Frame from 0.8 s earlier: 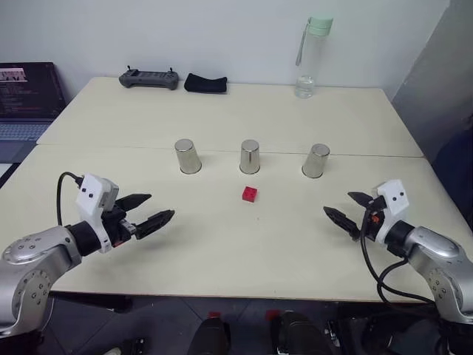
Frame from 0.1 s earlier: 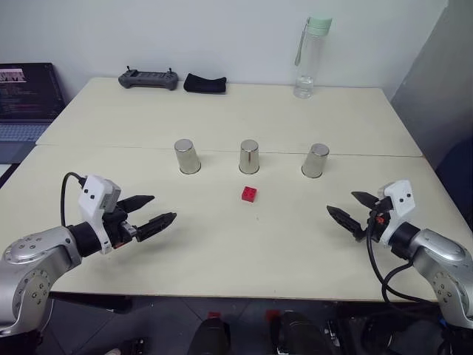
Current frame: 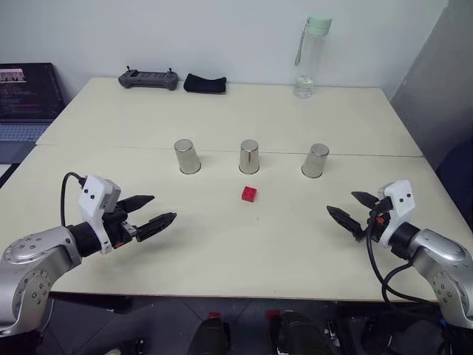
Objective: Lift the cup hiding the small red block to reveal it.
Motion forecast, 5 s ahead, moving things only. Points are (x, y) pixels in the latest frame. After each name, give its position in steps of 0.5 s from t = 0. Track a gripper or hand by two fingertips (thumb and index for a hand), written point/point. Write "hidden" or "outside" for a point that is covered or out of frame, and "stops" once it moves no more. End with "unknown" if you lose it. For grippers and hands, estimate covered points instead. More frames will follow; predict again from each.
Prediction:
steel cup: (250, 157) (250, 157) (248, 158) (250, 170) (259, 158) (286, 143) (289, 154) (300, 160) (307, 160) stops
steel cup: (316, 160) (316, 160) (316, 160) (316, 160) (316, 160) (305, 161) (279, 163) (268, 164) (251, 162) (240, 160) (240, 160)
left gripper: (154, 197)/(177, 214) (153, 195)/(175, 212) (151, 193)/(174, 209) (151, 192)/(173, 208) (150, 191)/(173, 207) (150, 190)/(173, 207) (150, 189)/(173, 205) (150, 189)/(173, 205) (149, 189)/(172, 205) (160, 186)/(182, 204) (177, 182)/(199, 203)
right gripper: (327, 206)/(351, 193) (327, 206)/(352, 192) (328, 205)/(353, 192) (327, 205)/(353, 193) (327, 206)/(352, 193) (326, 206)/(352, 194) (326, 206)/(351, 194) (325, 206)/(351, 194) (325, 206)/(349, 194) (318, 199)/(343, 188) (307, 187)/(334, 179)
human hand: outside (452, 155)/(442, 158) (310, 162)/(294, 159) (259, 176)/(237, 173) (268, 163)/(247, 161) (292, 150)/(275, 143) (291, 163)/(279, 149) (293, 162)/(267, 152) (272, 163)/(236, 149) outside outside

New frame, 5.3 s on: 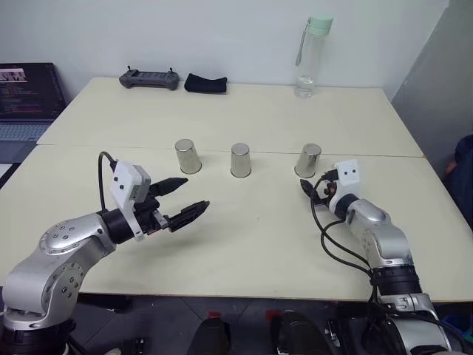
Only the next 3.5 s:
steel cup: (307, 160) (305, 160) (302, 160) (303, 158) (309, 153) (330, 166) (327, 174) (324, 180)
right gripper: (300, 180)/(328, 174) (294, 171)/(320, 165) (290, 163)/(315, 159) (292, 159)/(314, 156) (298, 154)/(320, 152) (317, 168)/(341, 165) (313, 179)/(339, 174) (310, 189)/(338, 182)

